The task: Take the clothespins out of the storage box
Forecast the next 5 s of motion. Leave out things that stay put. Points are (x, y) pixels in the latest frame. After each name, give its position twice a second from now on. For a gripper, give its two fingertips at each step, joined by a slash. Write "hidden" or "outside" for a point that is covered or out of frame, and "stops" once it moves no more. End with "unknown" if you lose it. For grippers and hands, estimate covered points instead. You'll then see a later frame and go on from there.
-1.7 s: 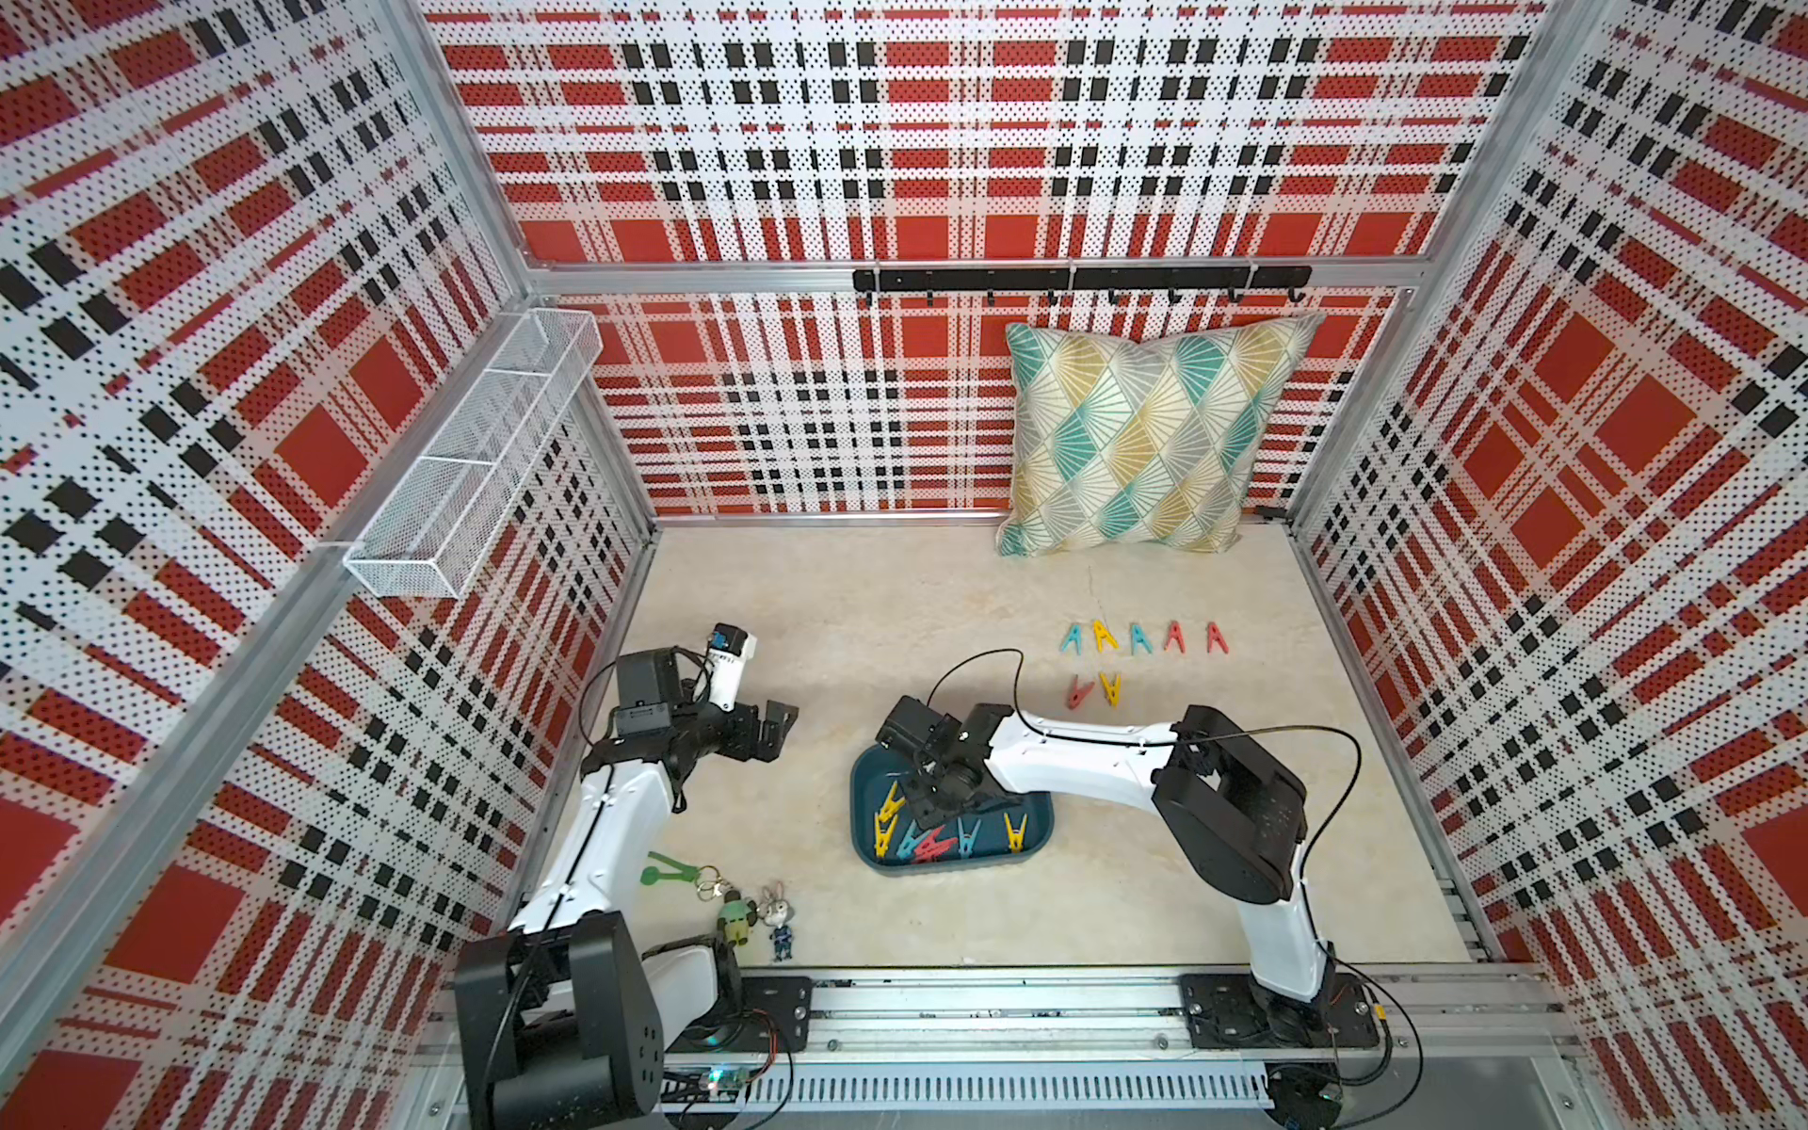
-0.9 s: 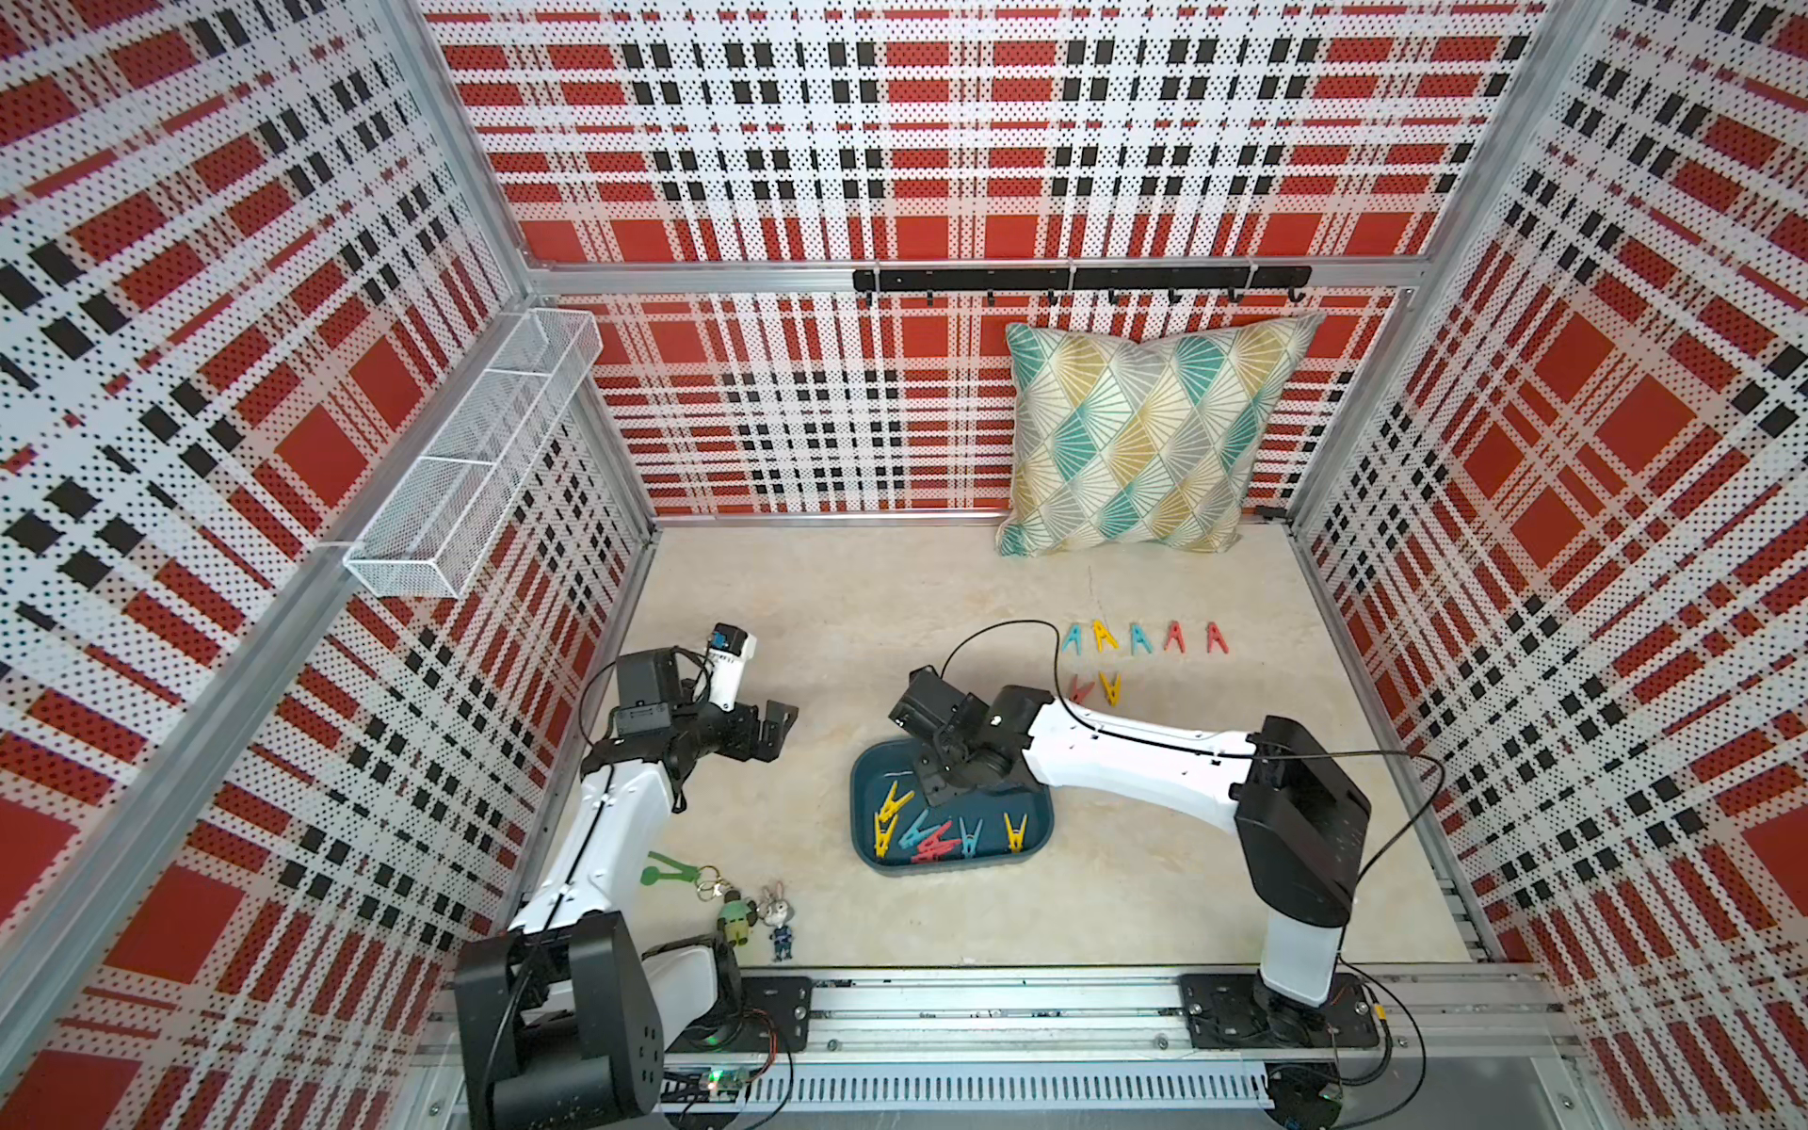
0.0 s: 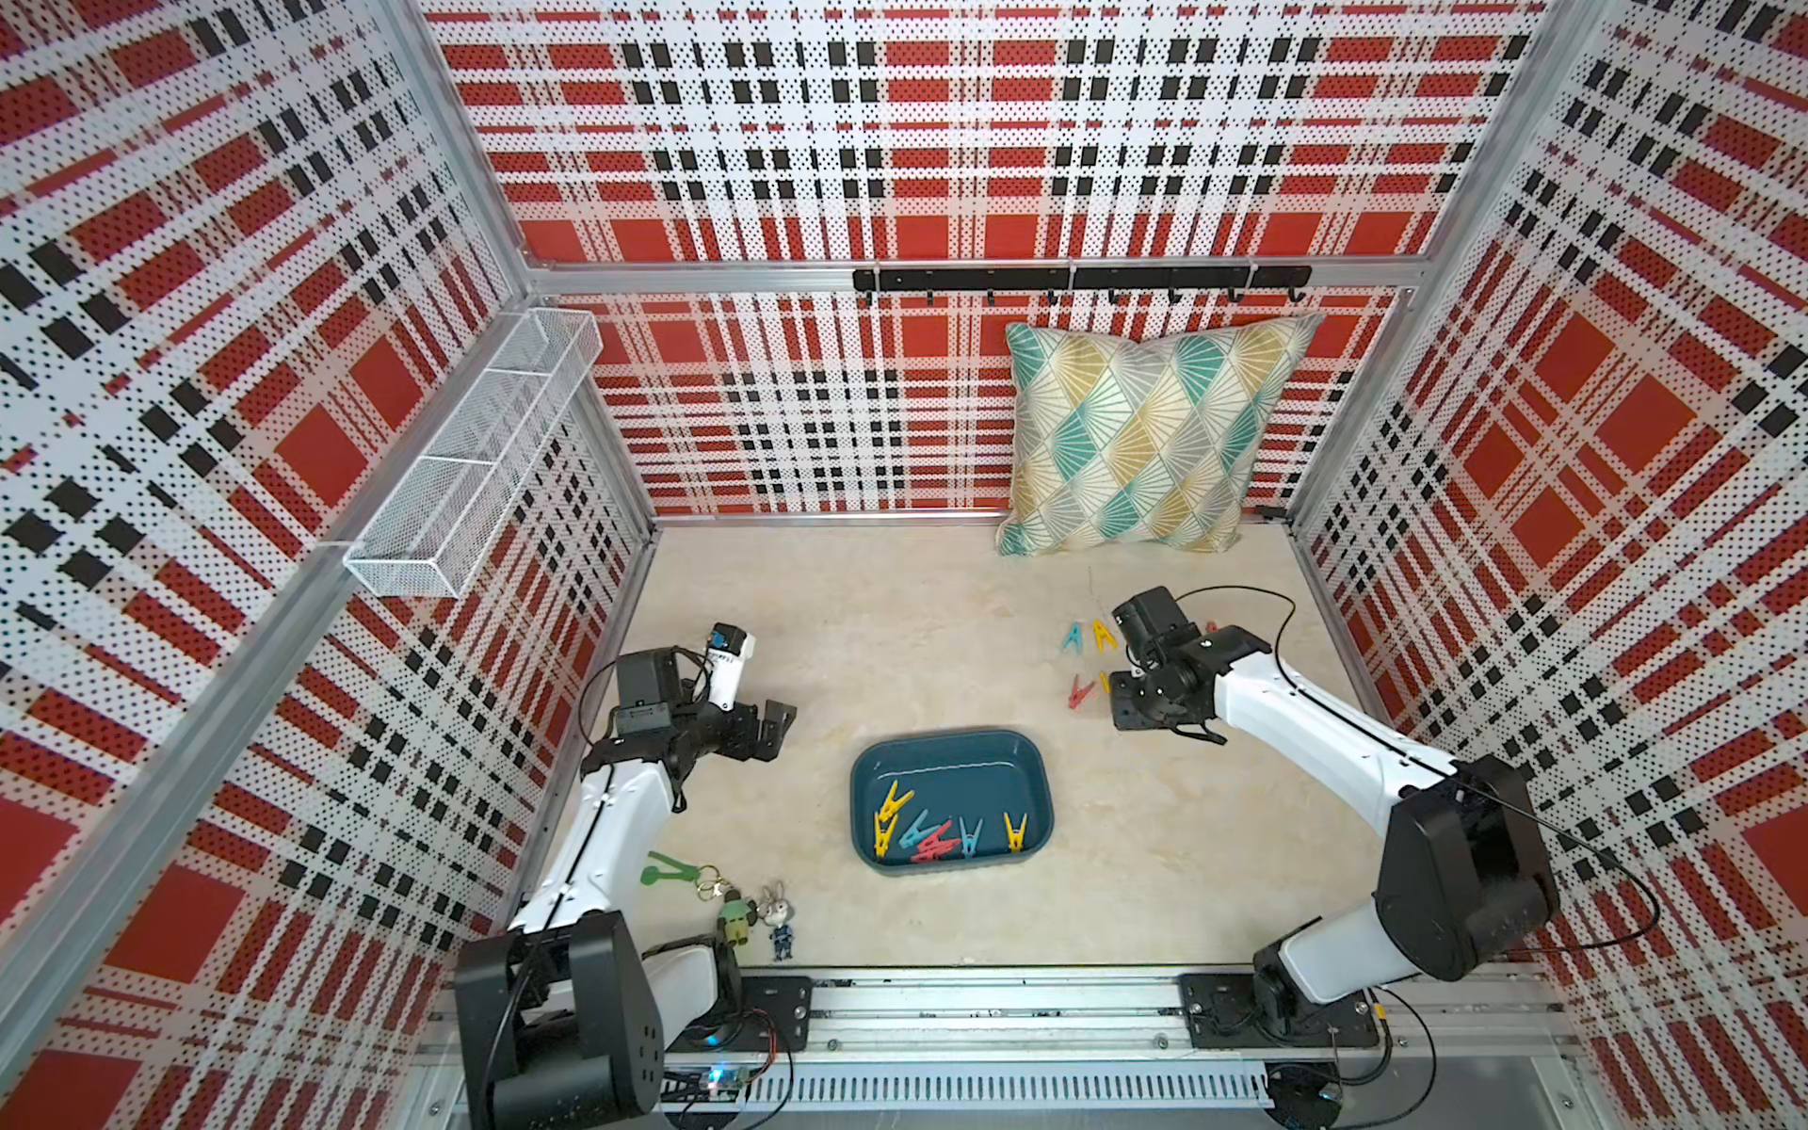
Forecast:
robot's right gripper: (1130, 712)/(1135, 712) (1159, 711)/(1163, 711) (1149, 695)/(1153, 694) (1148, 698)/(1157, 696) (1145, 693)/(1164, 689) (1088, 657)/(1110, 656) (957, 748)/(980, 745) (928, 773)/(952, 781) (907, 782)/(928, 795) stops

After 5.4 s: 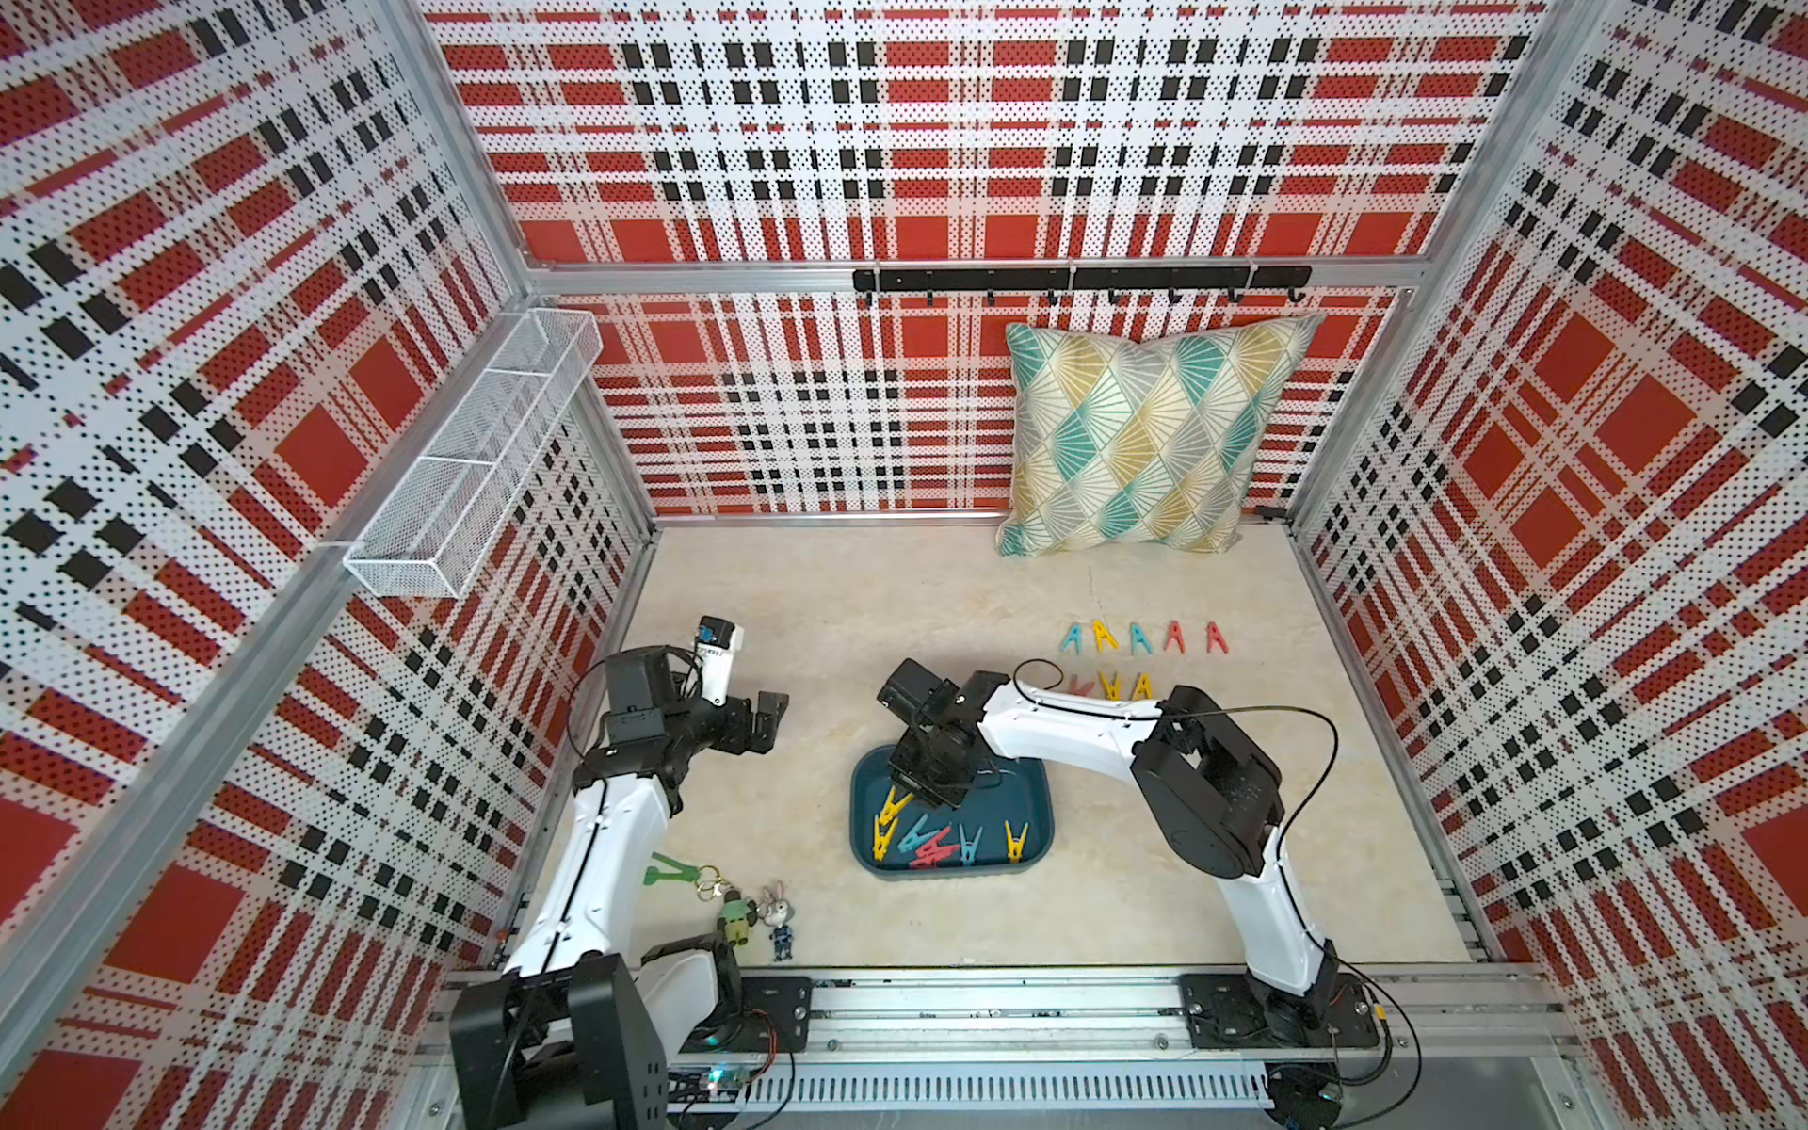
yellow clothespin: (893, 805) (904, 789) (916, 773) (962, 744) (1101, 694) (1218, 700) (1194, 695) (1180, 692) stops
robot's right gripper: (902, 794)/(913, 803) (909, 796)/(911, 798) (916, 760)/(919, 761) (953, 722)/(956, 722) (1118, 665)/(1121, 666) (1226, 684)/(1230, 684) (1189, 668)/(1191, 668) (1186, 677)/(1189, 677) (1188, 671)/(1191, 672) (1181, 662)/(1200, 666) (1140, 618)/(1167, 621)

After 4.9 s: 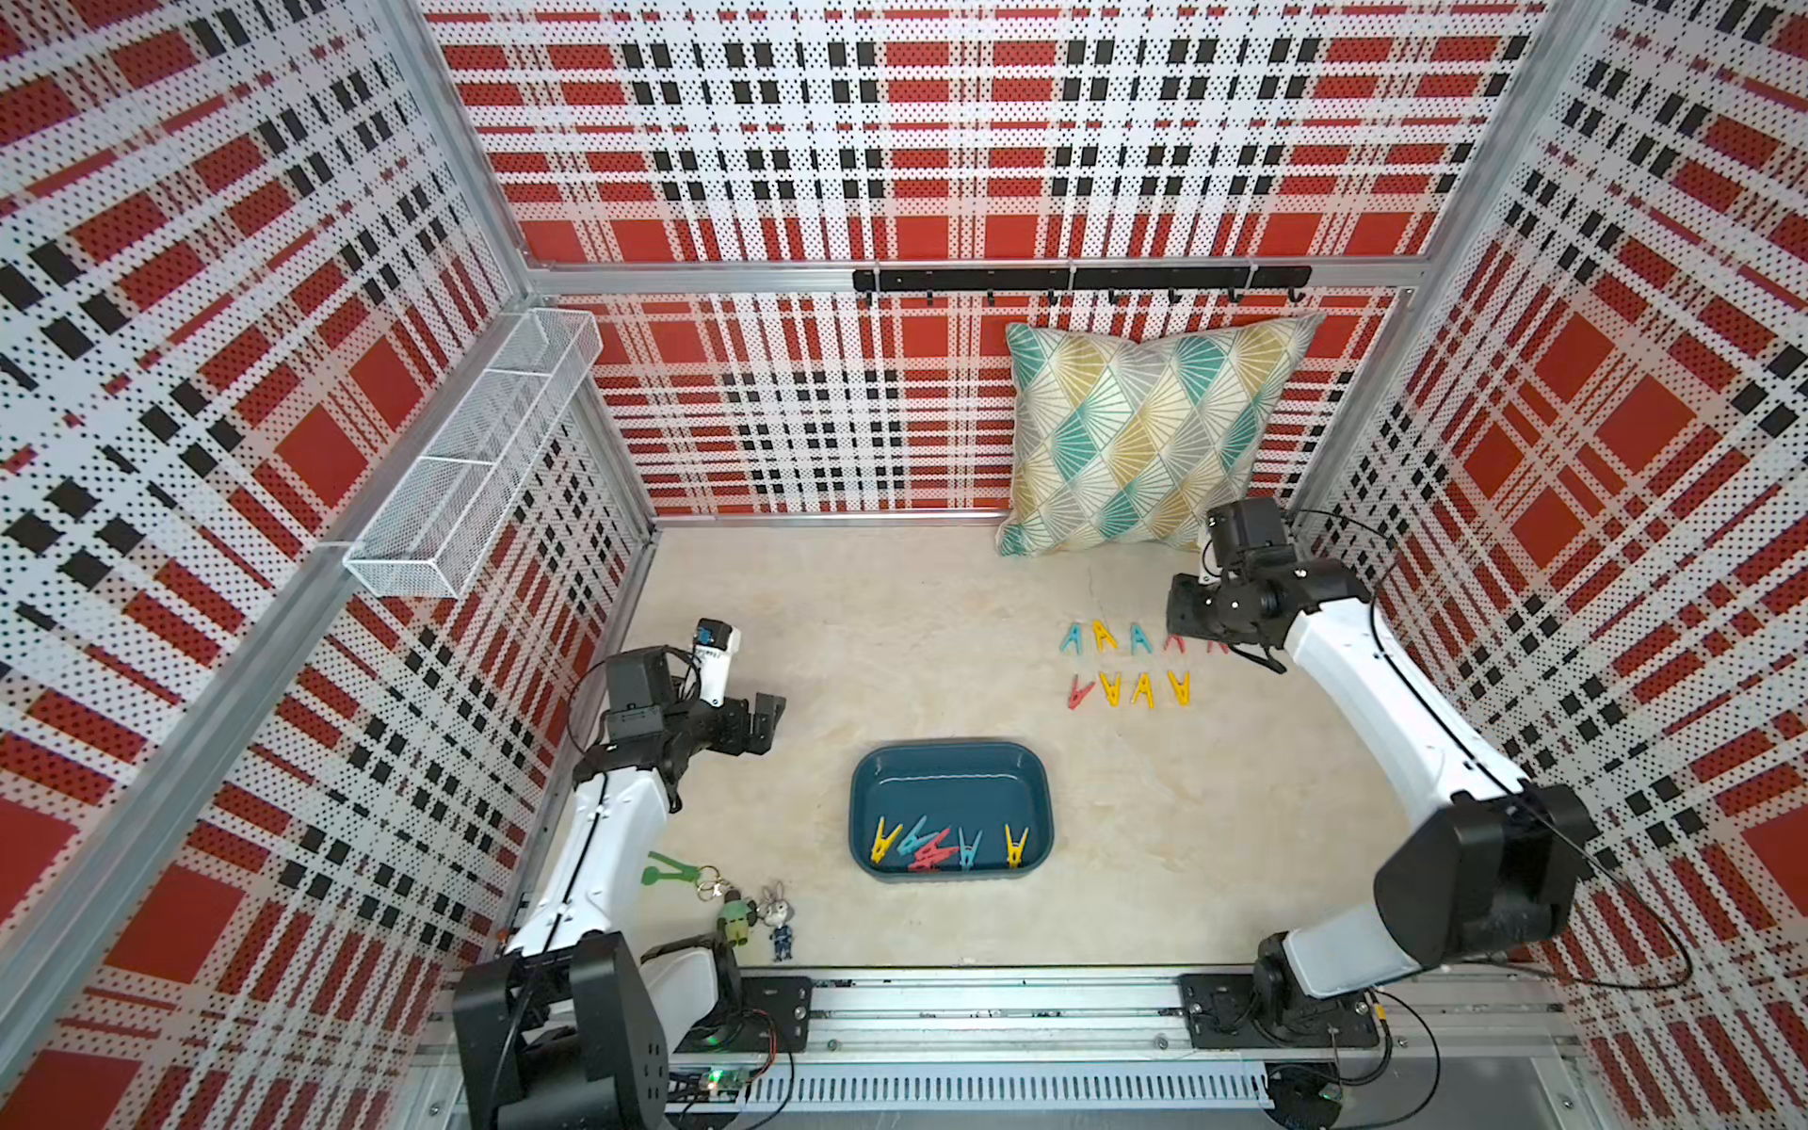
robot's left gripper: (716, 691)/(782, 704) (759, 695)/(819, 717) (795, 703)/(851, 734) (749, 694)/(810, 713) stops
robot's right gripper: (1166, 614)/(1191, 618) (1001, 737)/(1028, 722) (975, 850)/(1007, 822) (924, 847)/(959, 830) (898, 838)/(936, 829) (910, 822)/(930, 818) (920, 799)/(928, 797) stops

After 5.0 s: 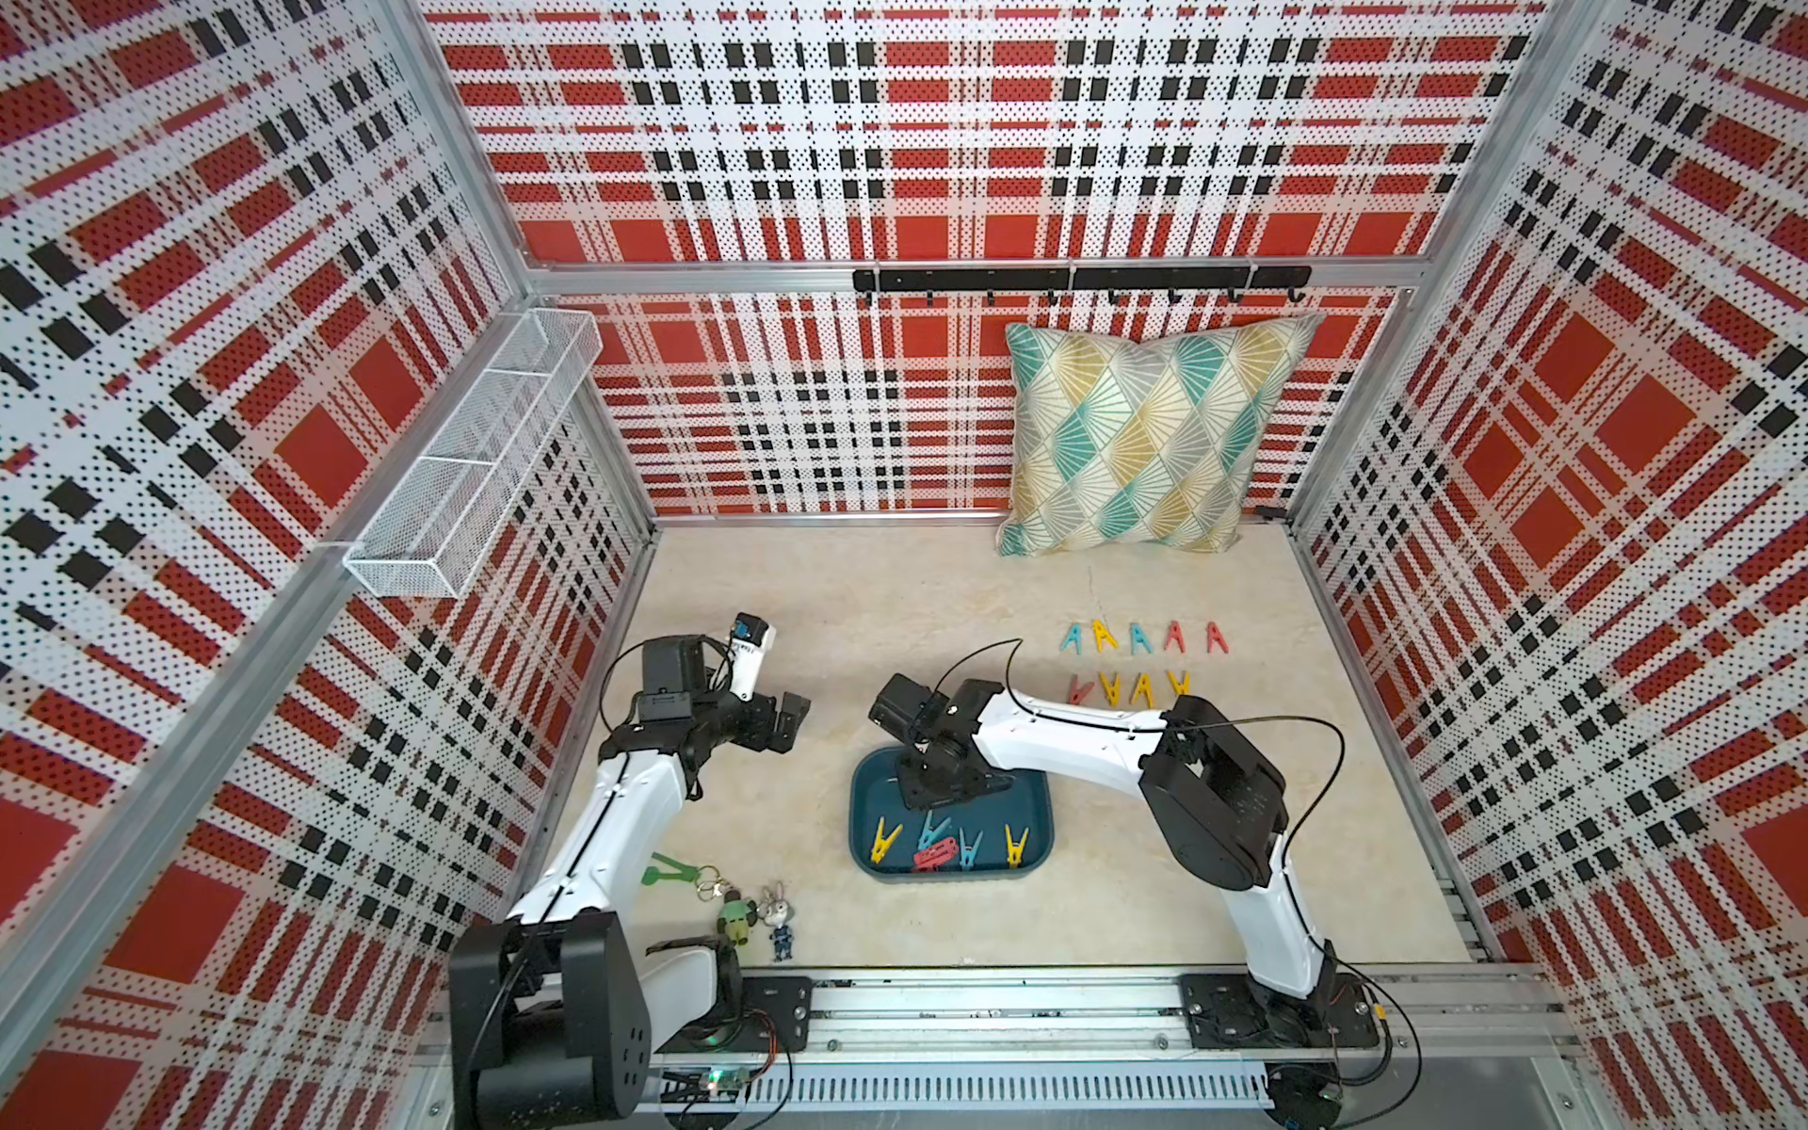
teal clothespin: (929, 828) (929, 829) (931, 830) (957, 798) (994, 749) (1110, 710) (1199, 696) (1225, 687) stops
robot's right gripper: (915, 801)/(940, 796) (913, 817)/(942, 812) (921, 815)/(935, 813) (925, 800)/(928, 799) (943, 729)/(946, 729) (1110, 682)/(1113, 682) (1195, 686)/(1198, 686) (1218, 668)/(1221, 668) (1215, 677)/(1219, 677) (1210, 672)/(1228, 670) (1168, 614)/(1194, 614)

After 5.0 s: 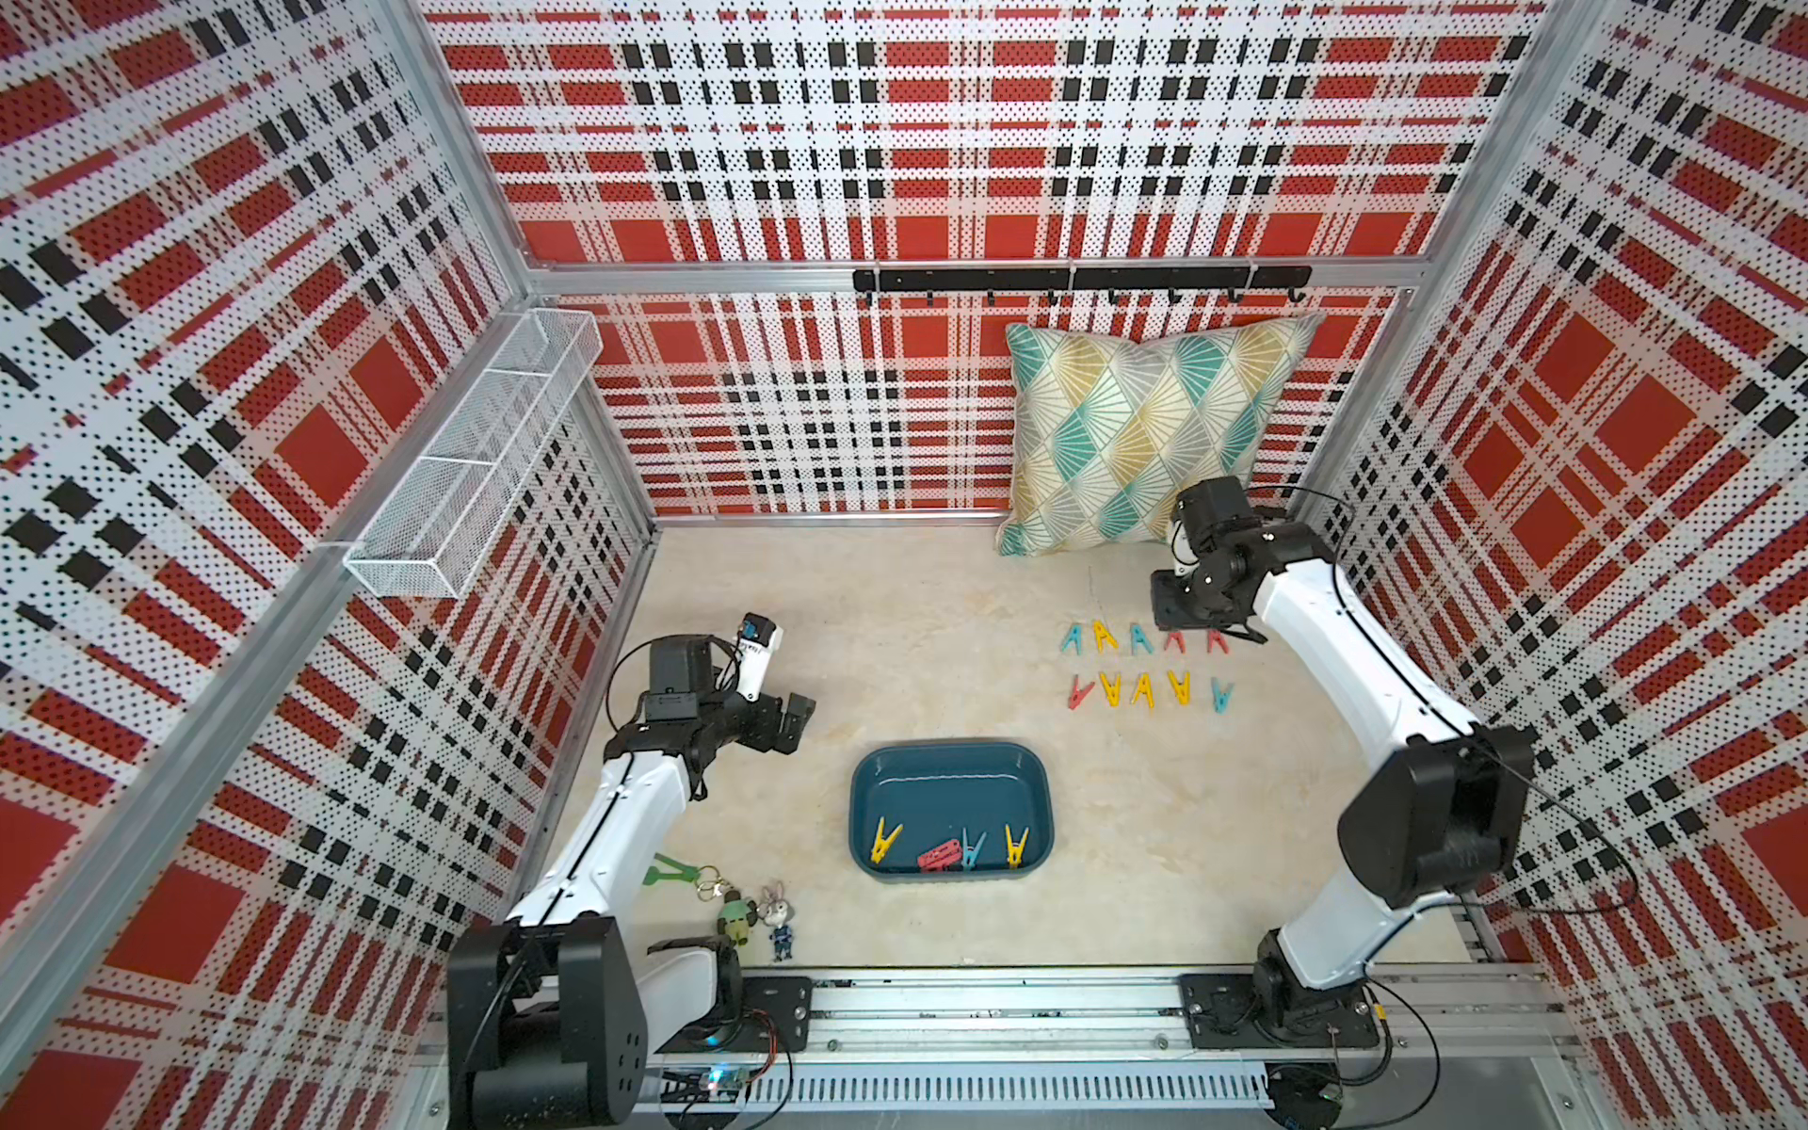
yellow clothespin: (884, 839) (884, 839) (887, 839) (897, 841) (907, 838) (917, 822) (940, 777) (1024, 750) (1072, 751) stops
robot's right gripper: (1157, 615)/(1183, 614) (984, 768)/(1008, 753) (875, 848)/(908, 824) (870, 849)/(904, 826) (904, 816)/(913, 810) (912, 801)/(914, 800) (913, 759)/(916, 758) (1047, 714)/(1050, 714) (1079, 731)/(1081, 731) stops

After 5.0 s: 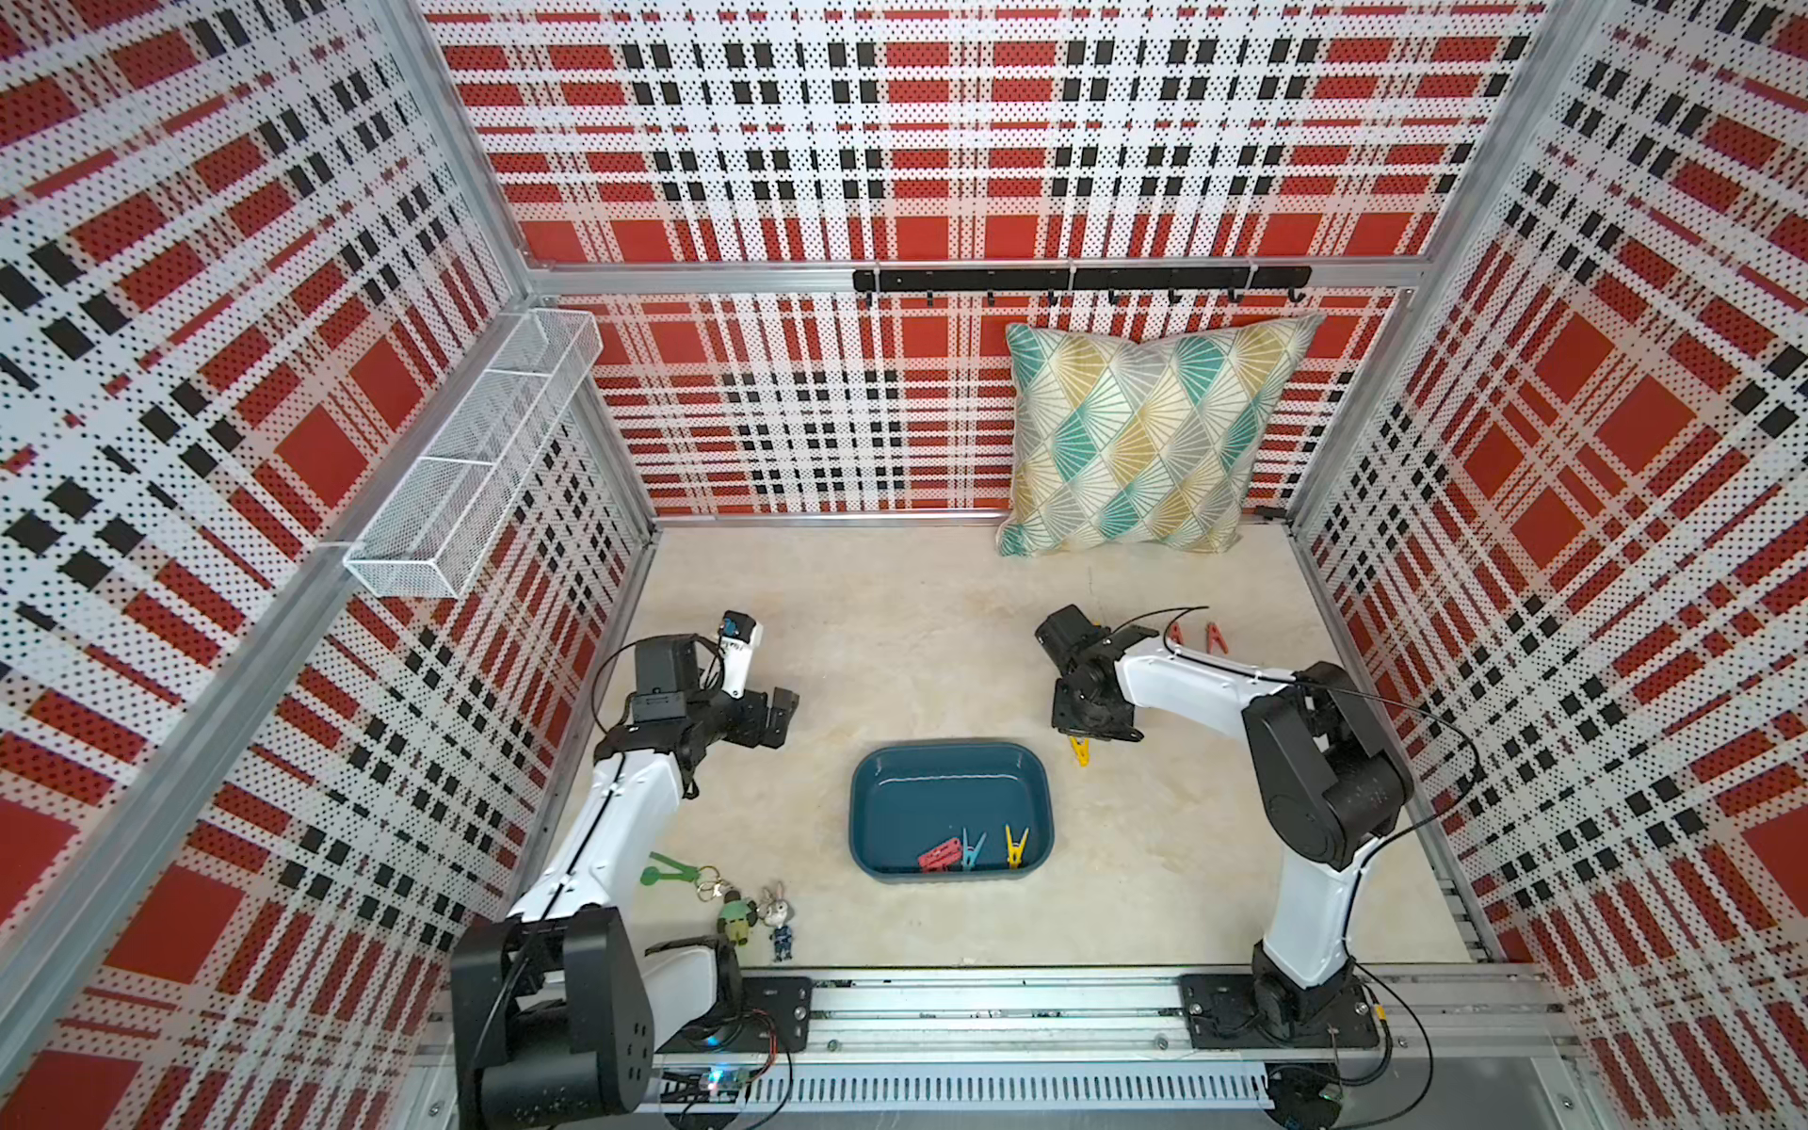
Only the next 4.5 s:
red clothespin: (938, 850) (938, 850) (938, 850) (939, 848) (936, 843) (924, 835) (915, 801) (917, 773) stops
red clothespin: (944, 859) (944, 859) (944, 859) (944, 857) (940, 851) (926, 843) (901, 807) (903, 782) stops
teal clothespin: (972, 847) (972, 847) (972, 847) (973, 845) (972, 842) (961, 838) (940, 805) (944, 776) stops
yellow clothespin: (1017, 845) (1017, 845) (1017, 845) (1018, 841) (1017, 838) (1005, 838) (977, 801) (977, 768) stops
robot's left gripper: (732, 684)/(797, 701) (761, 683)/(822, 707) (852, 714)/(891, 757) (885, 754)/(899, 773) (893, 764)/(896, 769) (899, 781)/(902, 785) (895, 783)/(898, 787) (892, 741)/(899, 750) (859, 703)/(883, 730) (773, 671)/(818, 690)
robot's right gripper: (1083, 724)/(1092, 726) (1076, 697)/(1098, 701) (1076, 704)/(1097, 706) (1069, 705)/(1089, 707) (1061, 710)/(1080, 711) (1035, 705)/(1052, 705) (1036, 705)/(1053, 704) (1001, 741)/(1023, 736) (980, 762)/(1000, 753) (976, 769)/(993, 759)

